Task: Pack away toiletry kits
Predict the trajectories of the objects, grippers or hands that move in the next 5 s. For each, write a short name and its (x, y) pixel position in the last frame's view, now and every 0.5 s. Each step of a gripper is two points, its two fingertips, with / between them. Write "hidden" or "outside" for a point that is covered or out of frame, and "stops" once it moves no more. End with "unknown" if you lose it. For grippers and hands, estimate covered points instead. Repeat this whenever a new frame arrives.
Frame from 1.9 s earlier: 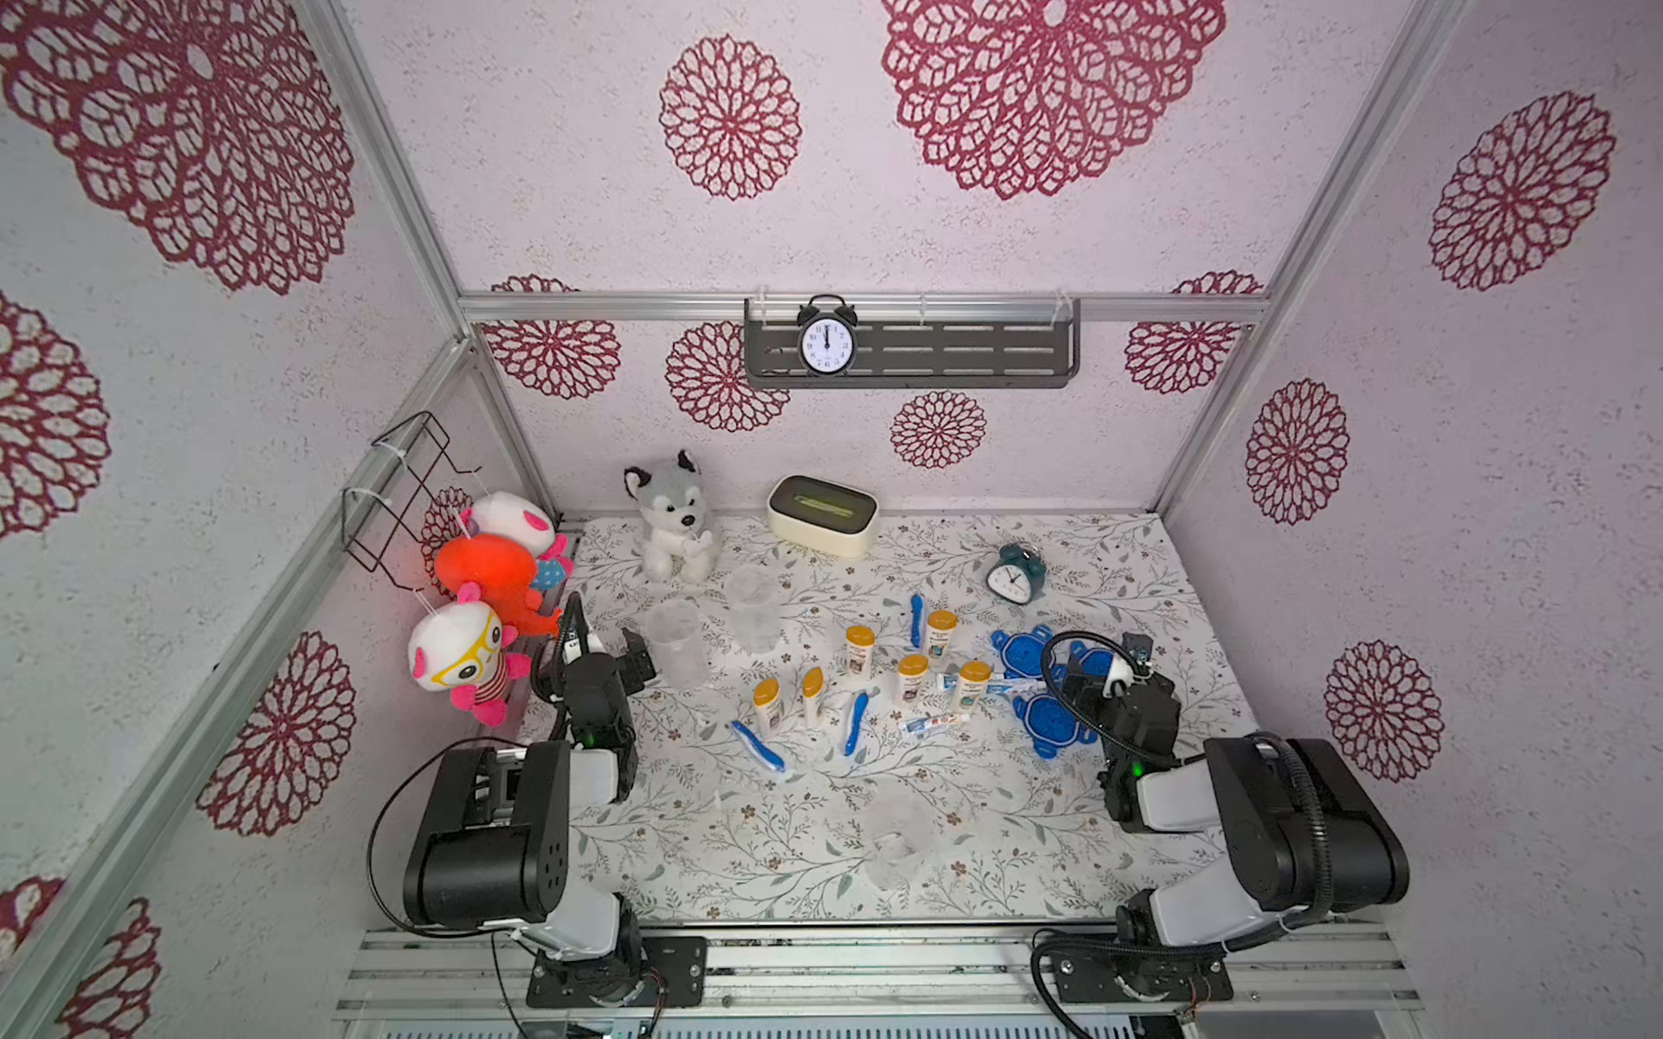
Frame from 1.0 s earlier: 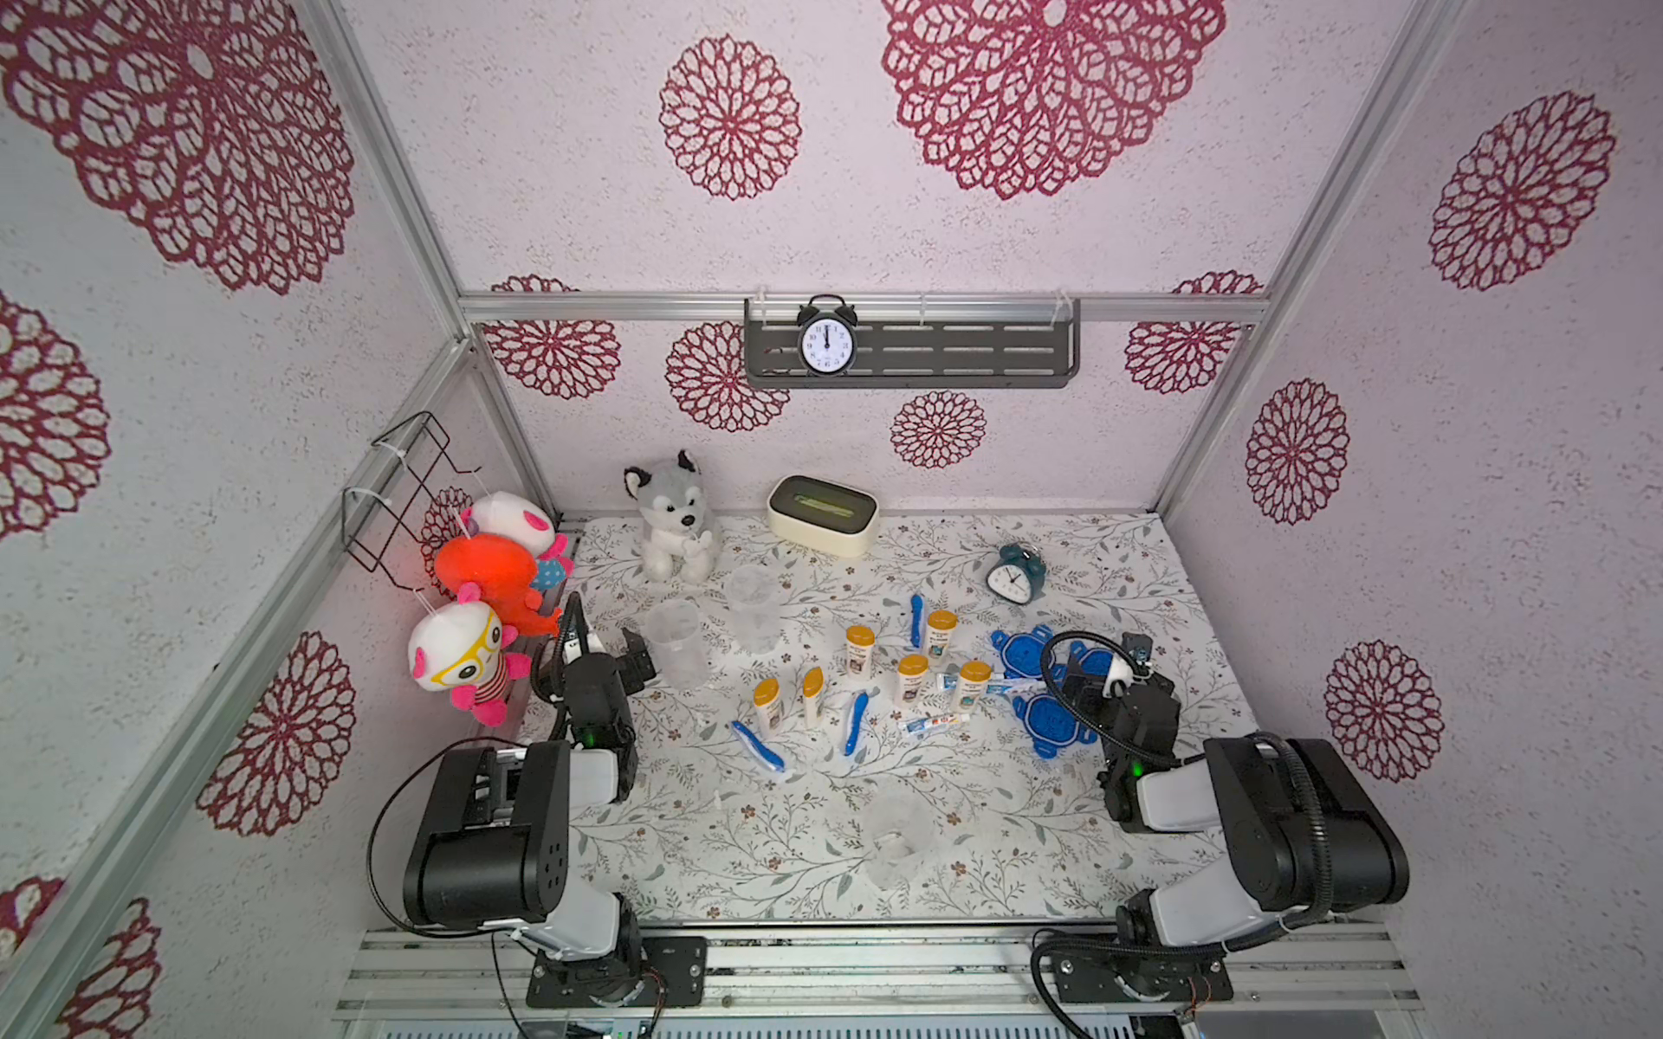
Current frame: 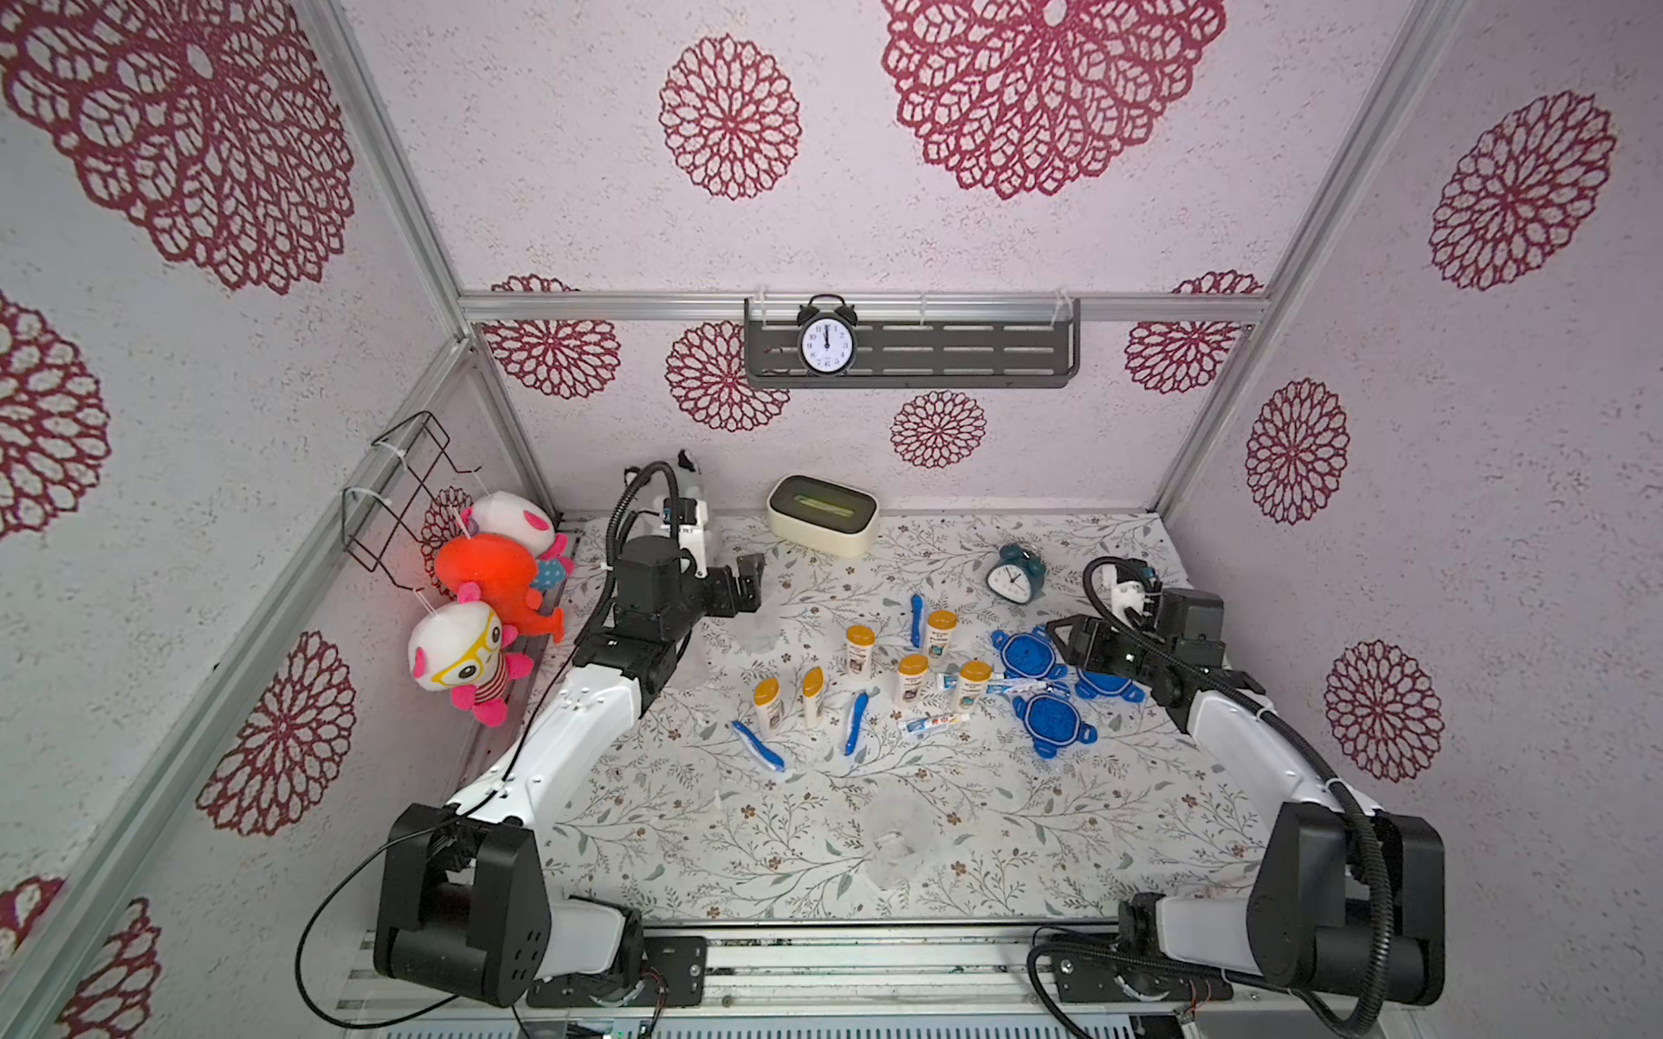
white bottle with orange cap: (972, 686) (972, 686) (972, 686) (972, 686) (964, 662) (951, 668) (925, 758) (904, 804) (904, 822) (900, 845) (895, 847)
robot's left gripper: (695, 554)/(758, 556) (727, 578)/(784, 595) (740, 603)/(792, 621) (749, 610)/(797, 627) (761, 622)/(810, 650) (736, 646)/(785, 669) (720, 683)/(774, 706) (725, 683)/(777, 706) (730, 680)/(779, 702) stops
robot's right gripper: (1046, 627)/(1074, 632) (1004, 664)/(1025, 649) (974, 687)/(987, 658) (963, 683)/(969, 664) (971, 662)/(976, 648) (953, 659)/(958, 644) (926, 752)/(925, 733) (902, 802)/(899, 782) (902, 822)/(899, 802) (900, 831)/(894, 799) (899, 818)/(894, 776)

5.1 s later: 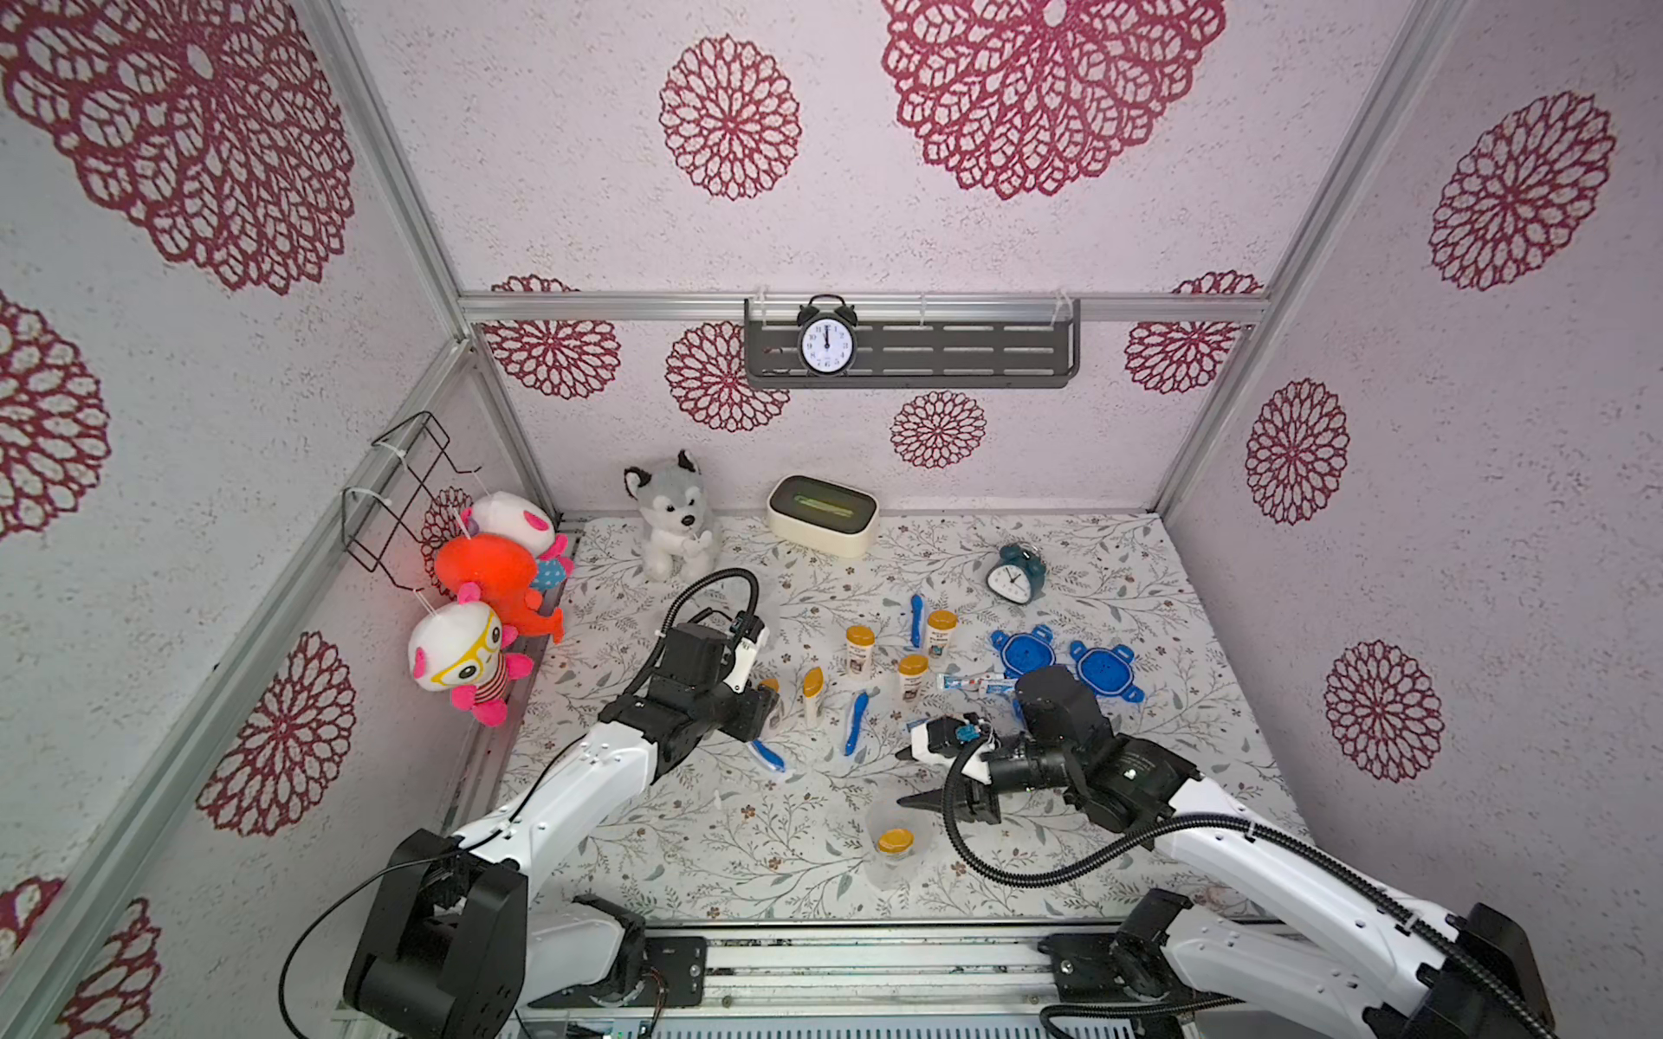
white bottle with orange cap: (766, 701) (781, 682) (795, 662) (883, 743) (894, 784) (896, 796) (898, 797) (900, 791) (902, 790) (899, 801) (895, 811)
robot's left gripper: (745, 685)/(777, 700) (760, 689)/(774, 696) (791, 643)/(805, 656) (877, 722)/(884, 742) (891, 759)/(896, 779) (898, 769)/(903, 790) (893, 767)/(898, 788) (893, 762)/(900, 782) (905, 764)/(912, 784) (907, 781)/(912, 804) (897, 784)/(901, 807)
robot's right gripper: (899, 804)/(897, 761) (935, 698)/(953, 674) (987, 655)/(1011, 651) (998, 655)/(1021, 656) (998, 657)/(1021, 657) (997, 665)/(1019, 666) (996, 665)/(1018, 665) (996, 666)/(1017, 666) (991, 670)/(1011, 669) stops

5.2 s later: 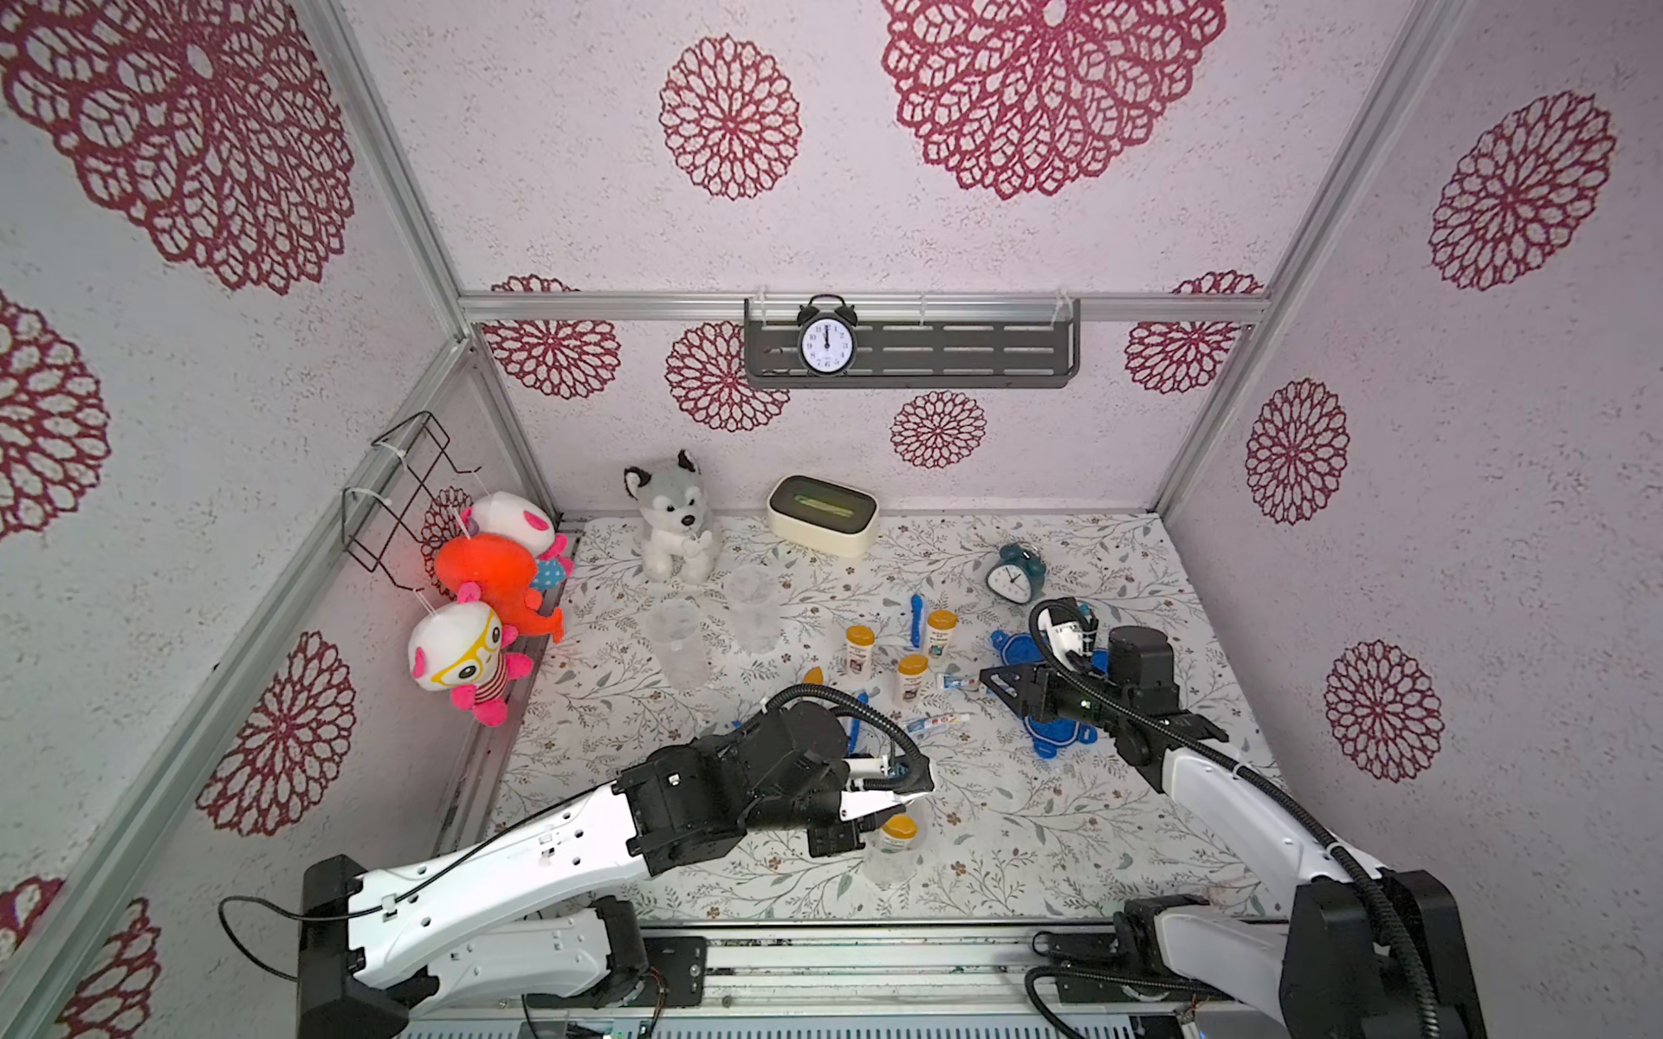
robot's left gripper: (897, 785)/(901, 808) (899, 794)/(902, 818) (903, 807)/(906, 831) (907, 812)/(910, 834) (889, 769)/(901, 812) (748, 669)/(782, 682) (712, 693)/(748, 678) (716, 734)/(753, 713) (727, 736)/(758, 717) (731, 738)/(754, 723) (736, 737)/(748, 730)

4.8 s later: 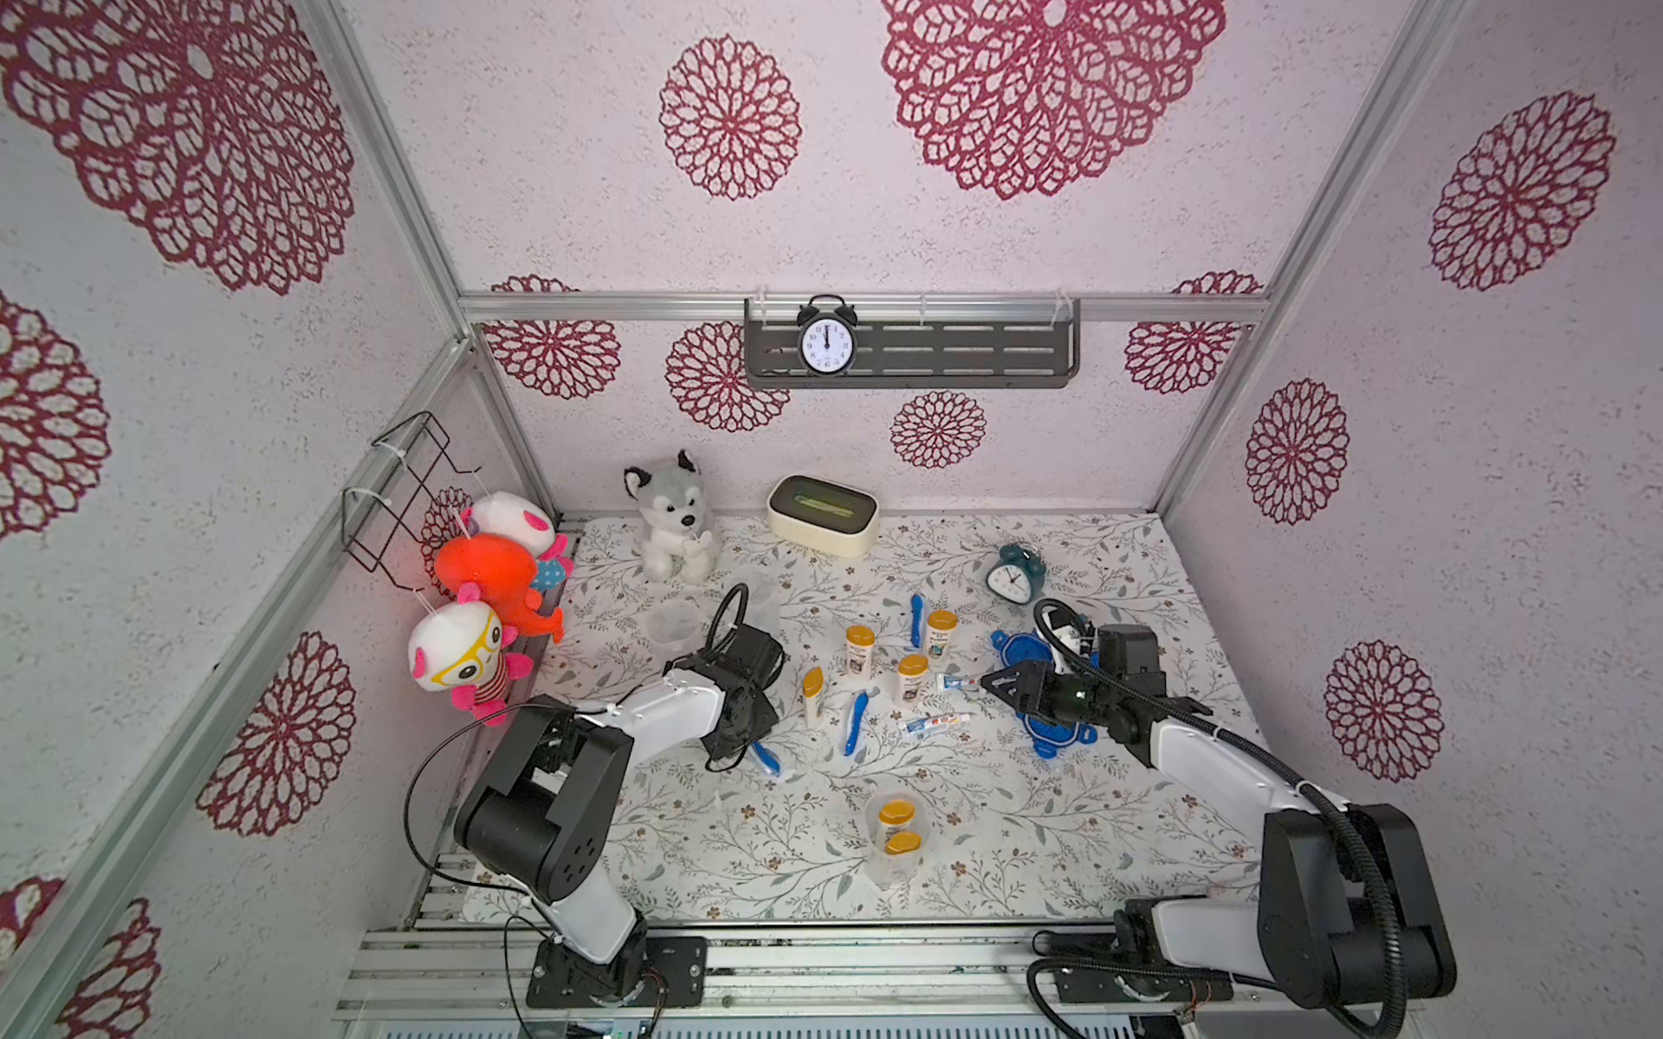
blue travel toothbrush: (759, 748) (779, 706) (883, 699) (912, 737) (916, 766) (913, 796) (907, 806) (905, 815) (897, 834) stops
robot's left gripper: (735, 738)/(750, 728) (755, 663)/(769, 659) (877, 679)/(891, 689) (917, 719)/(927, 735) (923, 742)/(930, 759) (926, 775)/(933, 792) (909, 782)/(916, 798) (902, 768)/(918, 804) (841, 696)/(872, 728) (827, 709)/(857, 740) (827, 713)/(856, 742)
robot's right gripper: (983, 682)/(997, 690) (984, 682)/(1000, 691) (985, 680)/(1000, 687) (980, 682)/(992, 685) (982, 675)/(996, 672) (975, 675)/(990, 673) (975, 675)/(990, 673) (976, 675)/(993, 673) (987, 677)/(1009, 671) (969, 717)/(984, 694) (961, 724)/(969, 702)

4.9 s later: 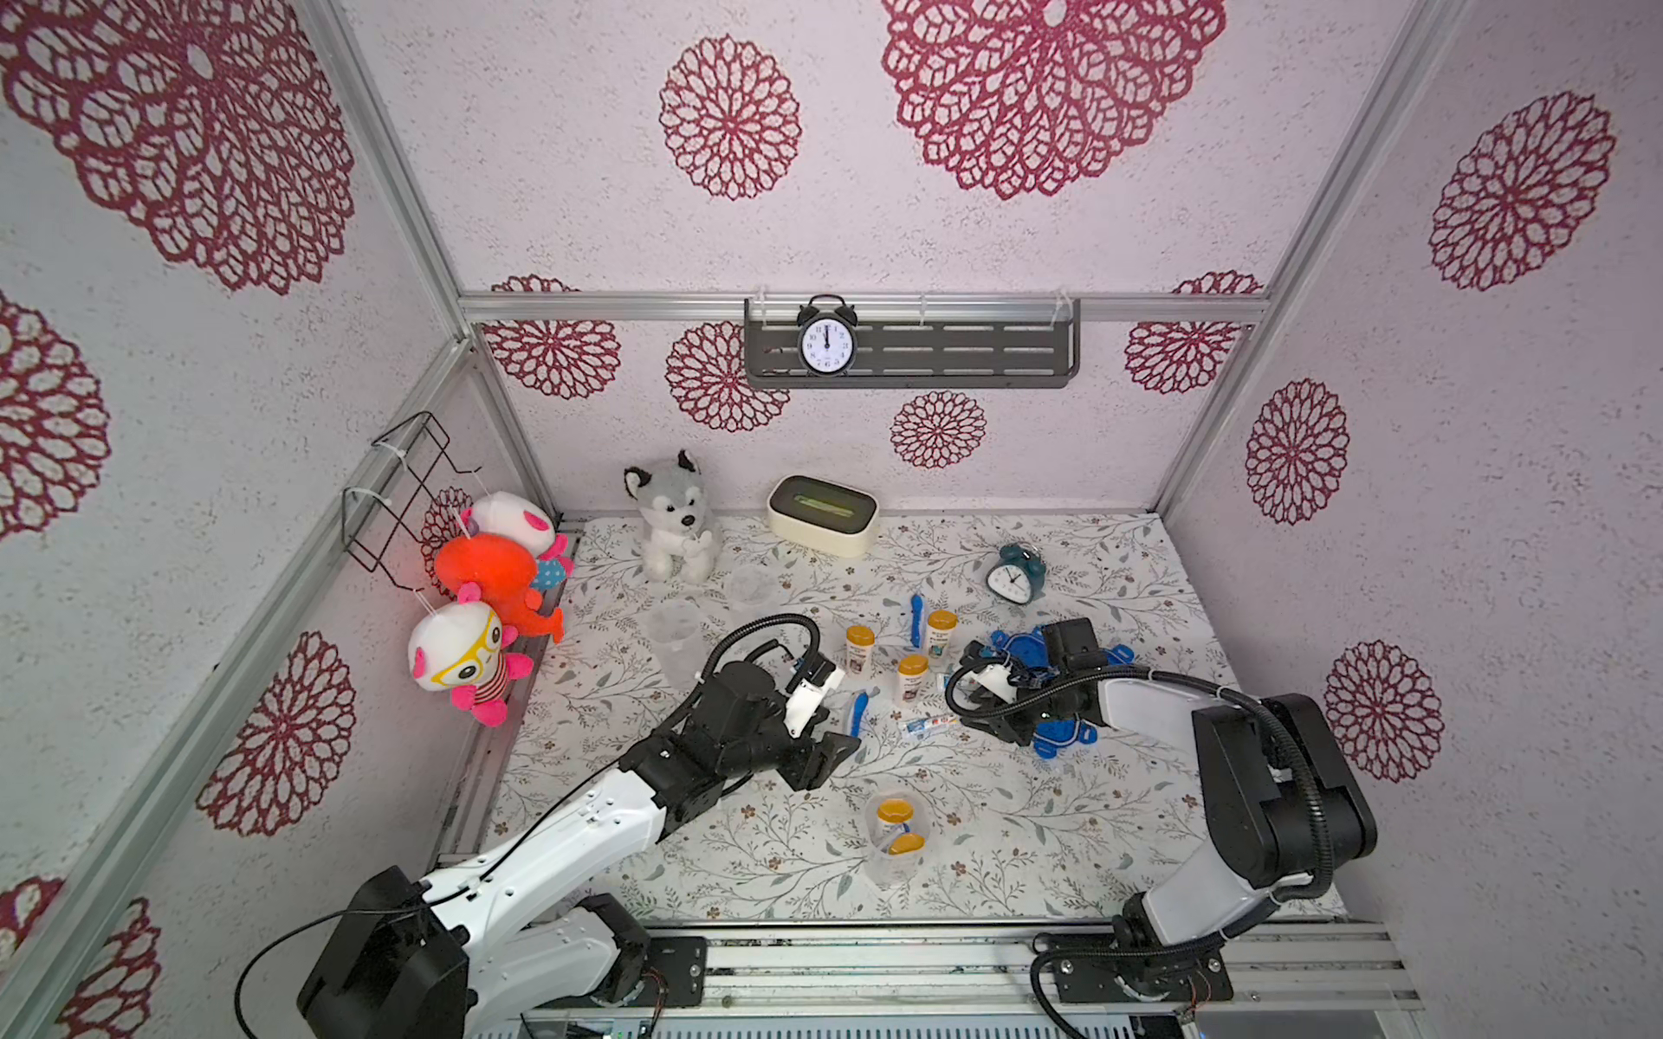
small toothpaste tube: (935, 722) (935, 722) (935, 721) (939, 720) (931, 717) (926, 697) (921, 677) (915, 659) (909, 635) (905, 606) (900, 577)
robot's left gripper: (827, 714)/(857, 743) (822, 709)/(852, 737) (824, 710)/(854, 737) (826, 709)/(854, 735) (851, 655)/(880, 691) (870, 627)/(901, 670) (895, 660)/(907, 680) (897, 663)/(898, 665) (882, 609)/(883, 610) (876, 585)/(877, 587) (878, 577)/(880, 579)
robot's right gripper: (963, 724)/(971, 703) (956, 735)/(963, 710) (948, 734)/(953, 715) (955, 737)/(958, 728) (962, 737)/(965, 727) (951, 702)/(954, 690) (942, 684)/(945, 672) (934, 683)/(942, 657) (946, 626)/(980, 603) (936, 566)/(939, 579) (932, 548)/(929, 558)

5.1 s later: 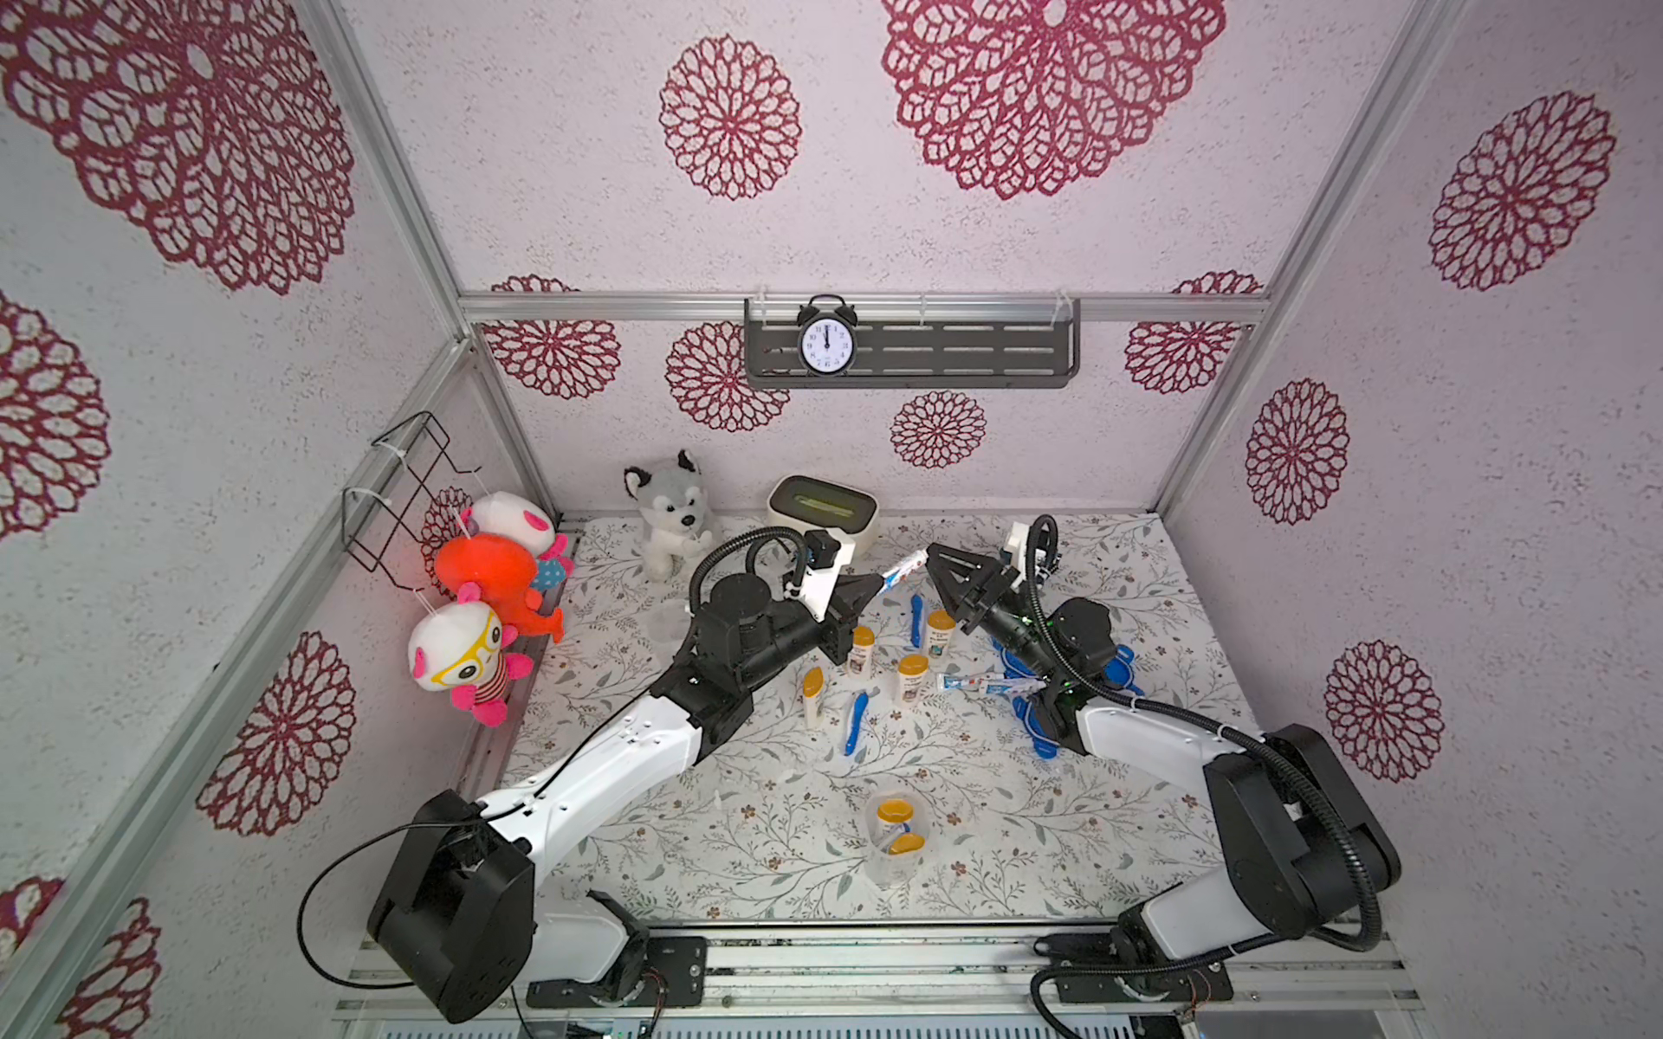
small toothpaste tube: (899, 571) (907, 584) (923, 630) (929, 720) (907, 788) (895, 817) (886, 829) stops
robot's left gripper: (879, 579)/(881, 580) (882, 580)/(886, 584) (818, 568)/(856, 589) (798, 619)/(835, 632) (795, 636)/(831, 649) (793, 640)/(829, 652) (792, 643)/(829, 655) (824, 651)/(869, 670) (869, 749)/(895, 782) (873, 778)/(888, 805) (876, 788)/(884, 802)
robot's right gripper: (931, 547)/(927, 556) (930, 547)/(928, 551) (952, 578)/(955, 579) (927, 693)/(930, 689) (898, 764)/(898, 756) (886, 801)/(883, 792) (890, 828)/(875, 783) (942, 659)/(967, 647) (1012, 683)/(1038, 691) (1016, 676)/(1038, 685) (1025, 678)/(1045, 689)

